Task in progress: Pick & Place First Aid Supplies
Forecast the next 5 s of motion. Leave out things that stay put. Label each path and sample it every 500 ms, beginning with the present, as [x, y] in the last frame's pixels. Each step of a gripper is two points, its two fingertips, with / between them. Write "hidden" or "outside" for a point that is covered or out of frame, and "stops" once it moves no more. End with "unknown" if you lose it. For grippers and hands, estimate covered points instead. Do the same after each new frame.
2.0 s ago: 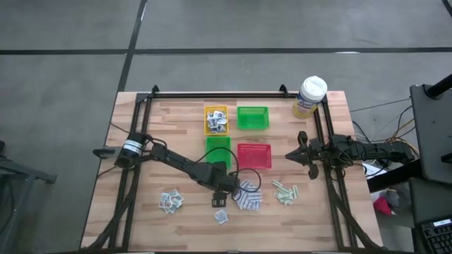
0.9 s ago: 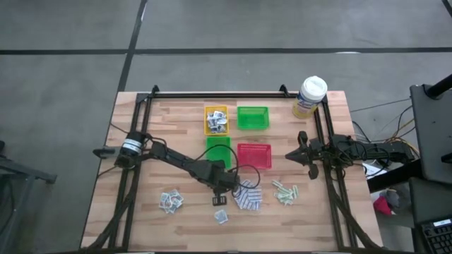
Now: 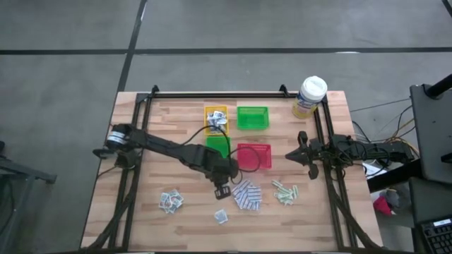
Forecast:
small white-blue square packet: [230, 183] hidden hidden hidden [227, 135] [224, 128] [221, 121] [220, 119] [220, 119] [220, 119] hidden
robot's left gripper: [227, 181]/[227, 181] [232, 178]/[232, 178] [234, 173]/[234, 173] [233, 158]/[233, 158] [229, 130]/[229, 130] [221, 111]/[221, 111] [220, 117]/[220, 117] [221, 116]/[221, 116] [220, 117]/[220, 117] [219, 117]/[220, 119] [217, 115]/[219, 118]

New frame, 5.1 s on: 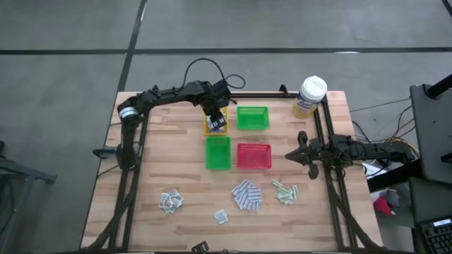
robot's left gripper: [217, 114]/[219, 118] [215, 114]/[217, 118] [214, 124]/[216, 129] [215, 146]/[217, 151] [211, 161]/[212, 166] [204, 182]/[204, 188] [198, 205]/[198, 212] [204, 218]/[203, 224] [211, 218]/[210, 225] [218, 214]/[218, 225] [226, 210]/[224, 221]

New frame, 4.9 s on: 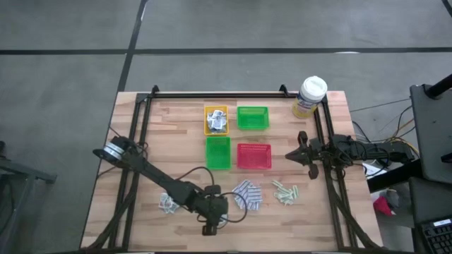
robot's left gripper: [224, 211]/[223, 222] [225, 210]/[222, 220] [226, 206]/[222, 216] [226, 208]/[222, 218] [228, 210]/[224, 218] [227, 213]/[225, 216] [226, 213]/[226, 213] [222, 211]/[222, 211] [219, 205]/[219, 205] [221, 174]/[221, 174] [227, 138]/[227, 138]

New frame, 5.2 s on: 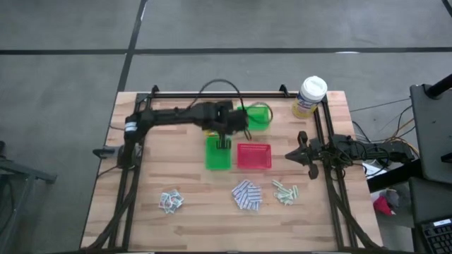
robot's left gripper: [228, 124]/[228, 124] [218, 102]/[218, 102] [216, 110]/[216, 110] [216, 111]/[216, 111] [213, 105]/[216, 109] [206, 116]/[210, 121] [200, 148]/[204, 153] [198, 157]/[201, 163] [190, 160]/[190, 166] [191, 164]/[190, 170] [184, 154]/[183, 159]

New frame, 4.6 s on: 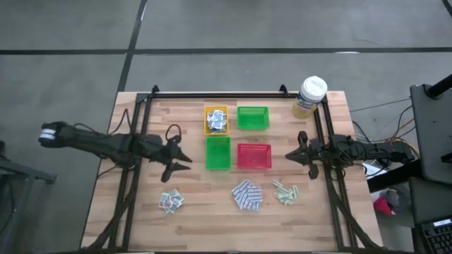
robot's left gripper: [192, 161]/[190, 167] [181, 153]/[180, 158] [173, 149]/[172, 154] [177, 145]/[177, 150] stops
robot's right gripper: [285, 158]/[285, 157] [285, 158]/[285, 157] [285, 158]/[285, 157] [285, 158]/[285, 157] [285, 158]/[285, 157] [306, 125]/[306, 124] [306, 123]/[306, 122] [298, 154]/[298, 153] [302, 164]/[302, 163] [287, 174]/[288, 174] [280, 184]/[282, 181]

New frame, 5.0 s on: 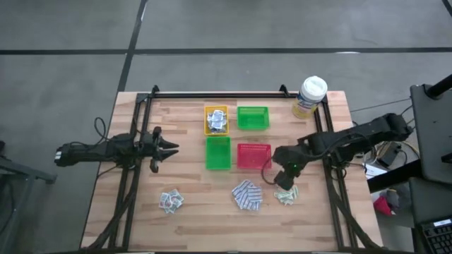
robot's right gripper: [280, 184]/[282, 181] [275, 189]/[277, 186] [275, 190]/[277, 187] [273, 188]/[275, 186] [271, 188]/[273, 186] [272, 186]/[274, 184] [272, 187]/[274, 185] [273, 187]/[275, 185] [273, 187]/[274, 186] [273, 188]/[273, 187] [263, 170]/[263, 170]

